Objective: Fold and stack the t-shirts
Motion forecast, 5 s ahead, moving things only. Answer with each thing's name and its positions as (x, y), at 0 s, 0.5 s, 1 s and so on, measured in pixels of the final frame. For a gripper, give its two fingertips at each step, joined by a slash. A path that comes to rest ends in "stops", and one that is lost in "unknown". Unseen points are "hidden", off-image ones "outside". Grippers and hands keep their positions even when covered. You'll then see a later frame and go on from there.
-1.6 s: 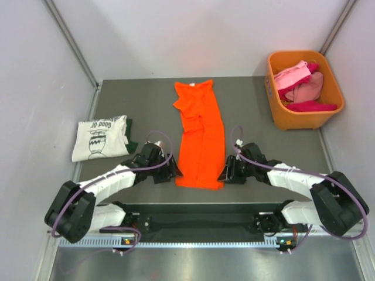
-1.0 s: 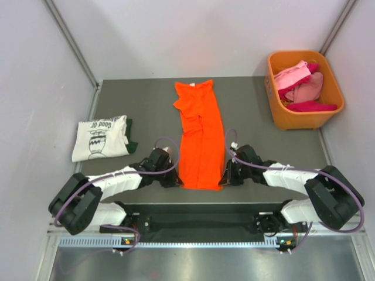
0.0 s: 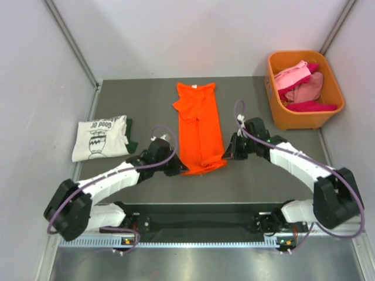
orange t-shirt: (199, 128) (199, 125) (199, 121) (199, 118) (199, 118) (199, 118) (199, 118) (199, 118) (199, 118) (202, 129) (203, 144)
robot's left gripper: (188, 170)/(188, 170) (186, 143)/(186, 143) (184, 129)/(184, 129) (180, 124)/(187, 116) (163, 131)/(175, 122) (168, 151)/(176, 144) (175, 155)/(183, 149) (177, 152)/(183, 148) (184, 150)/(184, 150) (184, 155)/(184, 155) (180, 165)/(180, 165)
robot's right gripper: (223, 157)/(223, 157) (218, 130)/(218, 130) (218, 121)/(218, 121) (211, 111)/(222, 117) (224, 126)/(238, 131) (224, 146)/(231, 149) (220, 146)/(225, 149) (221, 147)/(221, 147) (221, 147)/(221, 147) (225, 157)/(225, 157) (230, 169)/(230, 169)

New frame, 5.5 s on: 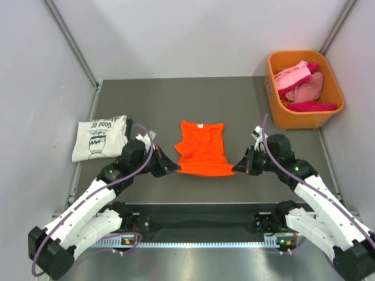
orange t-shirt: (203, 150) (203, 144) (202, 138) stops
folded white printed t-shirt: (101, 139) (101, 139) (101, 139) (101, 139) (101, 139) (101, 139) (101, 139) (104, 138) (124, 136) (129, 135) (129, 135)
folded dark green t-shirt: (108, 138) (108, 138) (108, 138) (108, 138) (108, 138) (108, 138) (108, 138) (111, 138) (131, 137) (136, 137) (136, 137)
robot's left gripper: (180, 167)/(180, 167) (179, 135)/(179, 135) (175, 125)/(185, 113) (174, 128)/(186, 121) (179, 127)/(189, 122) (163, 129)/(178, 123) (117, 130)/(130, 127) (124, 134)/(124, 134) (151, 132)/(157, 132) (157, 125)/(175, 120) (175, 131)/(189, 127)
robot's right gripper: (233, 168)/(233, 168) (229, 135)/(229, 135) (219, 111)/(232, 118) (223, 120)/(233, 122) (217, 128)/(225, 129) (216, 128)/(223, 129) (218, 129)/(224, 130) (219, 129)/(225, 130) (220, 129)/(226, 130) (221, 127)/(232, 129) (218, 127)/(227, 128)

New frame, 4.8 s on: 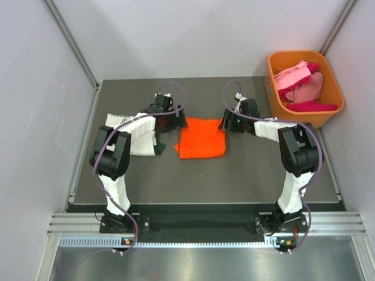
orange t-shirt: (202, 138) (202, 138) (202, 140) (198, 144) (181, 145) (154, 142) (138, 139) (133, 138) (127, 138) stops
robot's left gripper: (171, 130)/(187, 126) (180, 125)/(190, 122) (189, 124)/(190, 124) (183, 130)/(184, 129) (170, 129)/(171, 129) (128, 125)/(128, 125) (109, 129)/(109, 128) (106, 126)/(107, 126) (110, 120)/(111, 120) (104, 119)/(117, 106) (106, 100)/(122, 88)
robot's right gripper: (219, 128)/(229, 129) (216, 125)/(222, 126) (216, 125)/(216, 125) (213, 127)/(214, 127) (201, 132)/(202, 132) (169, 122)/(170, 122) (147, 129)/(147, 129) (140, 129)/(140, 129) (141, 122)/(141, 122) (147, 124)/(164, 122) (203, 88)/(221, 89)

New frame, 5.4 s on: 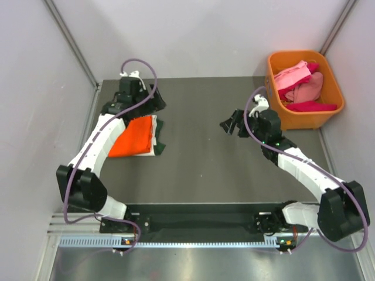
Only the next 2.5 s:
orange t-shirt: (128, 136) (128, 136) (128, 136) (120, 138) (116, 139) (115, 139)
folded white printed t-shirt: (129, 135) (129, 135) (129, 135) (121, 137) (117, 138) (117, 138)
folded dark green t-shirt: (136, 137) (136, 137) (136, 137) (128, 139) (124, 139) (124, 139)
robot's left gripper: (148, 111)/(164, 104) (164, 135)/(177, 132) (163, 138)/(173, 136) (144, 138)/(152, 133) (151, 143)/(168, 138) (150, 159)/(167, 155)
robot's right gripper: (221, 123)/(237, 124) (229, 130)/(246, 131) (233, 133)/(250, 134) (234, 134)/(251, 135) (241, 135)/(259, 137) (243, 148)/(261, 150)

